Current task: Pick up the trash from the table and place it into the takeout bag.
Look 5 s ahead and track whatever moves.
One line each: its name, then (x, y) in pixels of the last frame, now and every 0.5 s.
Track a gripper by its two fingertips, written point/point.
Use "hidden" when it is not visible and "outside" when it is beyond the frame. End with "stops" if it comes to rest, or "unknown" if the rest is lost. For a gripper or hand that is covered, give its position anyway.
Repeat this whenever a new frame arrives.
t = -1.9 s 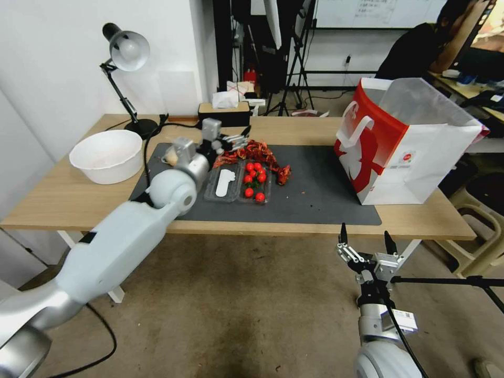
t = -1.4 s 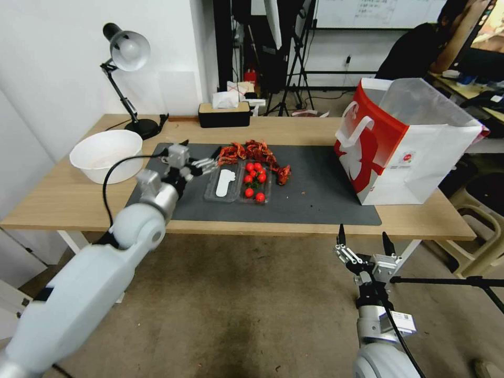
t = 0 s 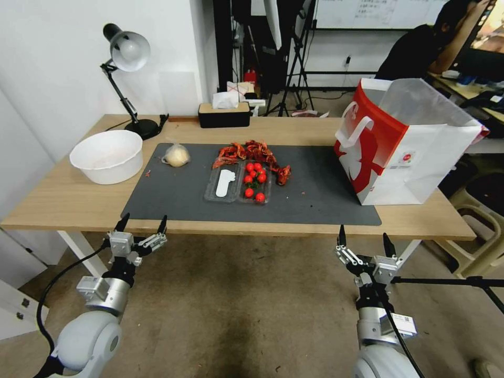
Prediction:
bun in clear plastic wrap: (176, 155) (176, 155) (176, 155) (176, 155) (176, 155) (176, 155) (176, 155) (177, 155) (184, 143) (230, 109) (299, 87)
robot's left gripper: (130, 214)/(166, 216) (134, 211)/(169, 214) (151, 188)/(184, 192) (159, 170)/(189, 174) (162, 153)/(190, 155) (163, 153)/(190, 154) (164, 151)/(190, 154) (173, 152)/(186, 154) (180, 152)/(181, 152) (231, 103)/(232, 104) (328, 73)/(329, 74)

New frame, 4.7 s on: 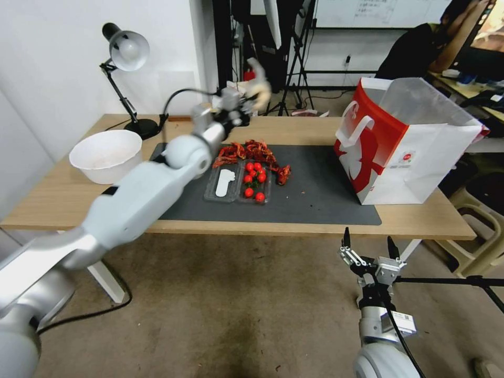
bun in clear plastic wrap: (257, 91) (327, 85) (396, 79) (411, 89) hidden hidden hidden hidden hidden hidden hidden
robot's left gripper: (269, 87)/(270, 87) (362, 71)/(364, 72) (415, 76)/(417, 77) (413, 91)/(424, 97) (395, 85)/(425, 103) (361, 73)/(396, 91) (274, 100)/(302, 114) (219, 125)/(246, 134) (178, 143)/(207, 151) (156, 168)/(188, 175) (134, 195)/(169, 200)

